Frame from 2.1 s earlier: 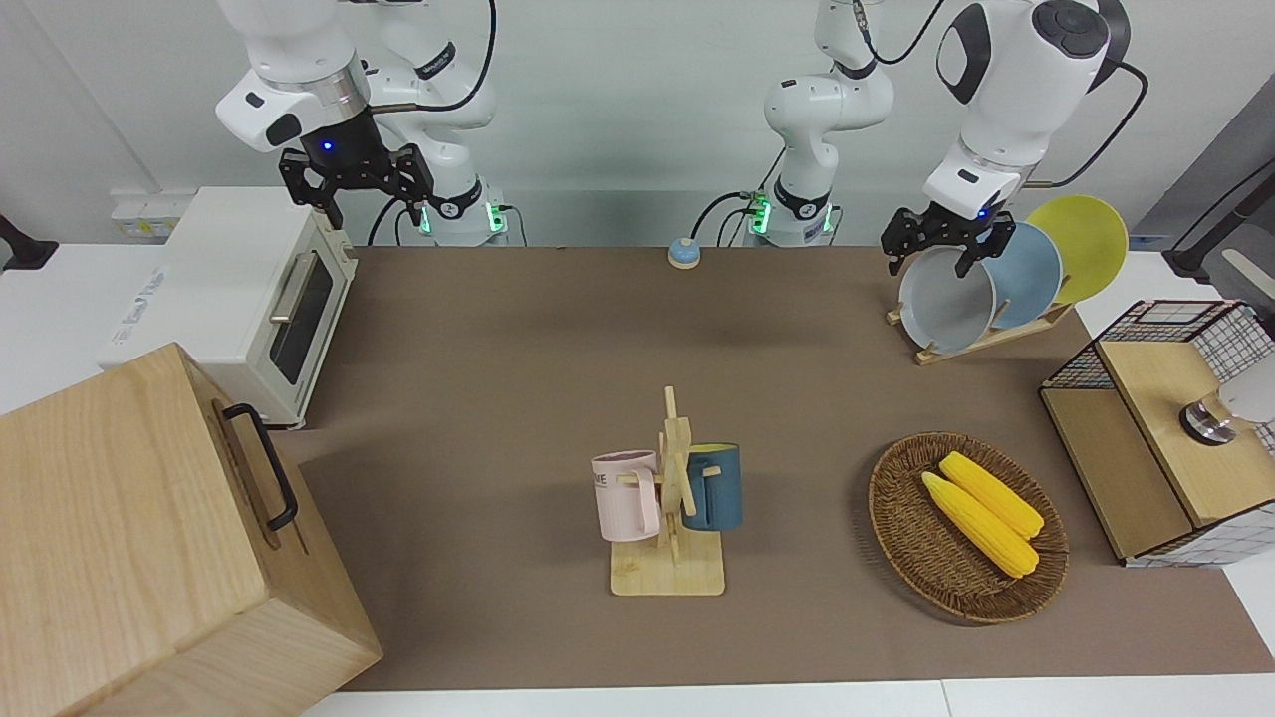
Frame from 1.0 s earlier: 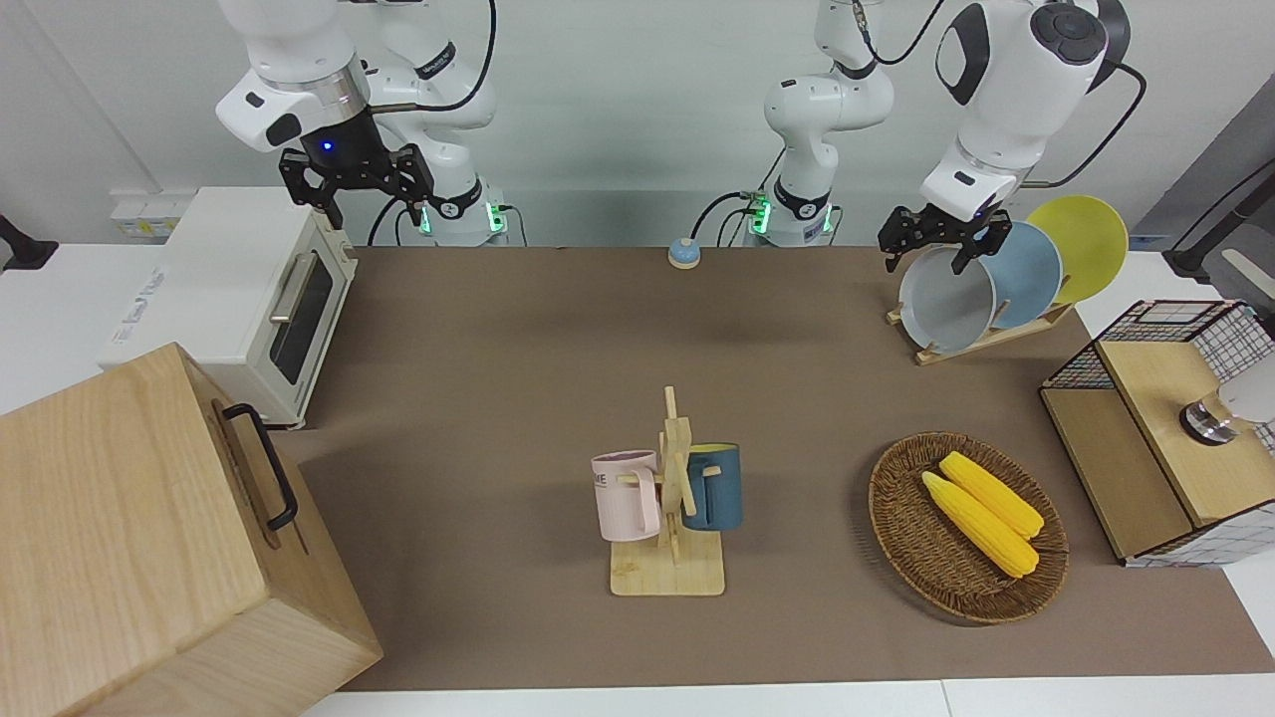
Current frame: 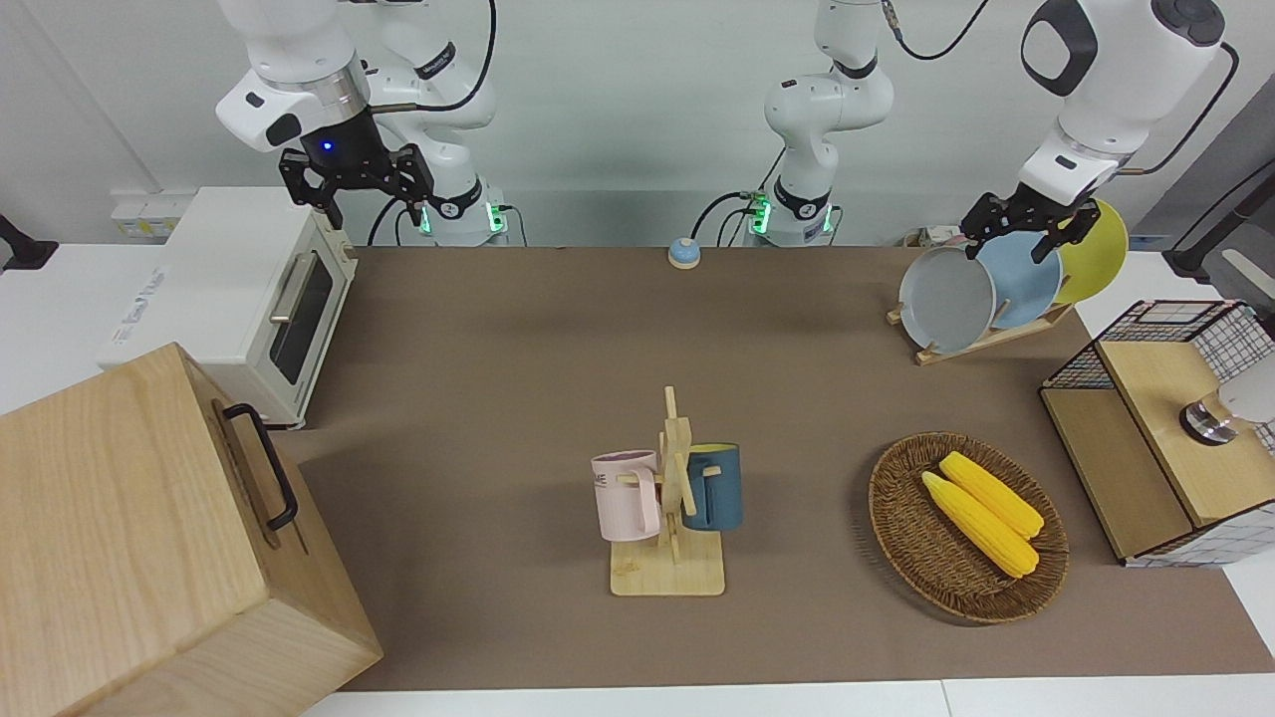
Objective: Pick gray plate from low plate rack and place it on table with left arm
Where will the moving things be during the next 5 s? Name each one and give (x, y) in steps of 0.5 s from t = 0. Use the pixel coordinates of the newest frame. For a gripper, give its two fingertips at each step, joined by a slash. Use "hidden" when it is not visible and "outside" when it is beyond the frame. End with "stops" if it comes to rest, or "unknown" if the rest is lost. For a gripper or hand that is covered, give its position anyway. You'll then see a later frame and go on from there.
gray plate: (946, 299) (946, 299) (946, 299) (946, 299) (946, 299) (946, 299) (946, 299) (946, 297) (952, 289) (960, 277) (968, 263)
robot's left gripper: (971, 255)/(1032, 258) (984, 249)/(1044, 252) (981, 253)/(1037, 255) (967, 266)/(1021, 268) (953, 279)/(1005, 281) (944, 289)/(994, 290) (960, 293)/(972, 293) (964, 292)/(969, 293) (966, 288)/(972, 288) (979, 273)/(985, 273) (990, 256)/(996, 256)

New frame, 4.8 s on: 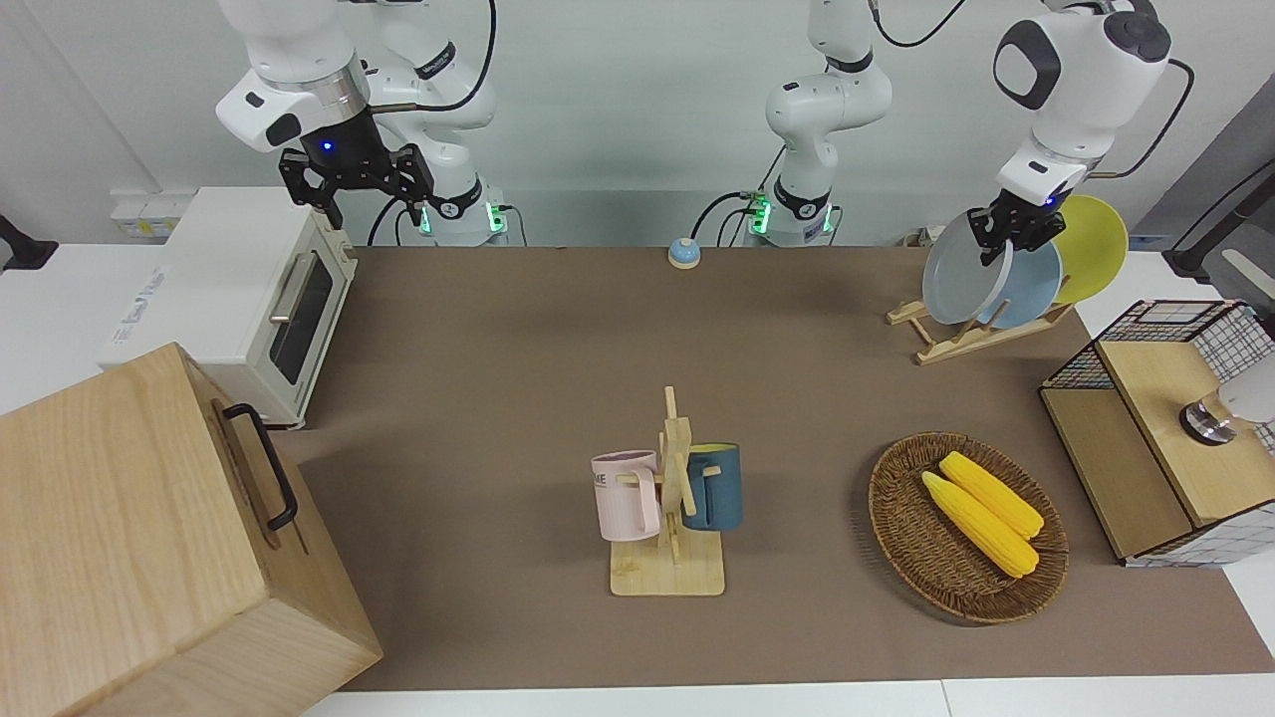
gray plate: (966, 267) (972, 258) (948, 251) (917, 257) (883, 271) (863, 285) (852, 297) (842, 310) (826, 324) (819, 328) (816, 330)
robot's left gripper: (985, 261)/(992, 261) (988, 247)/(994, 247) (956, 243)/(962, 244) (917, 253)/(921, 254) (900, 270)/(902, 271) (884, 284)/(885, 285) (870, 301)/(872, 303) (858, 316)/(860, 318) (847, 324)/(849, 325) (838, 330)/(841, 331) (834, 330)/(837, 332)

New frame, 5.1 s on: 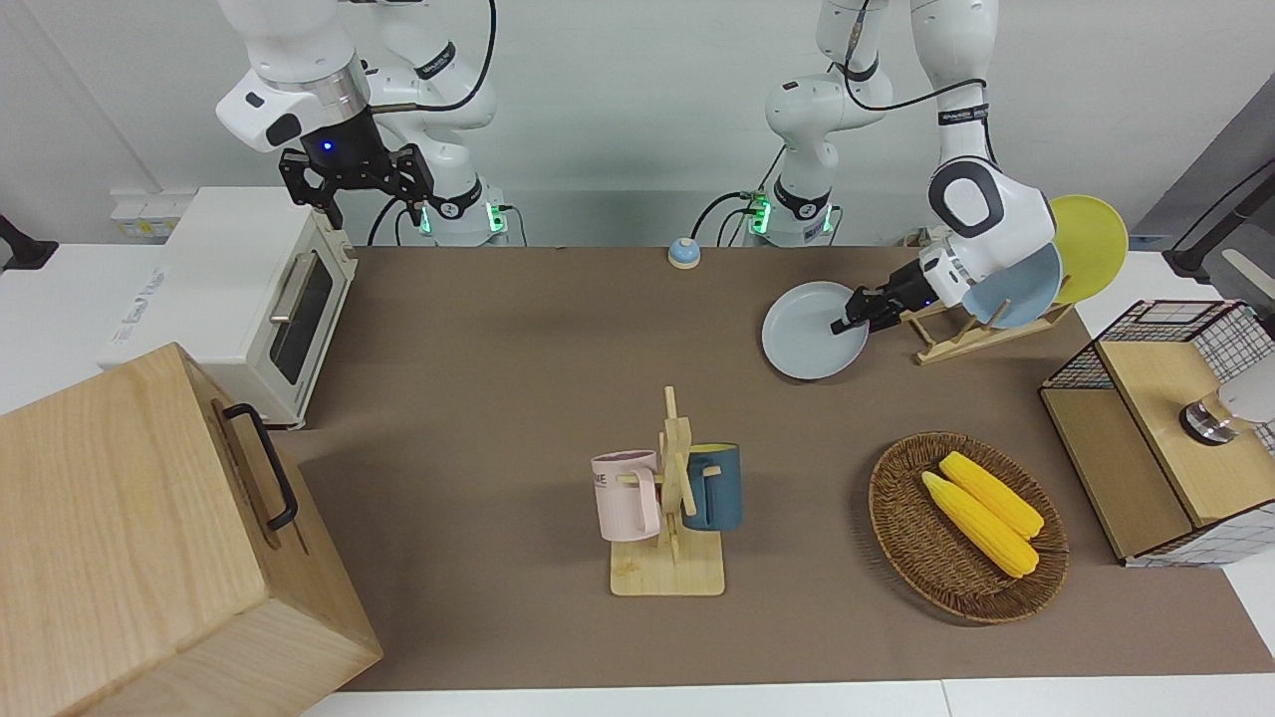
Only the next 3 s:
robot's left gripper: (832, 329)/(839, 333) (831, 320)/(855, 334) (843, 318)/(871, 335) (864, 311)/(898, 326) (871, 290)/(915, 299) (888, 276)/(944, 277) (884, 275)/(942, 276)

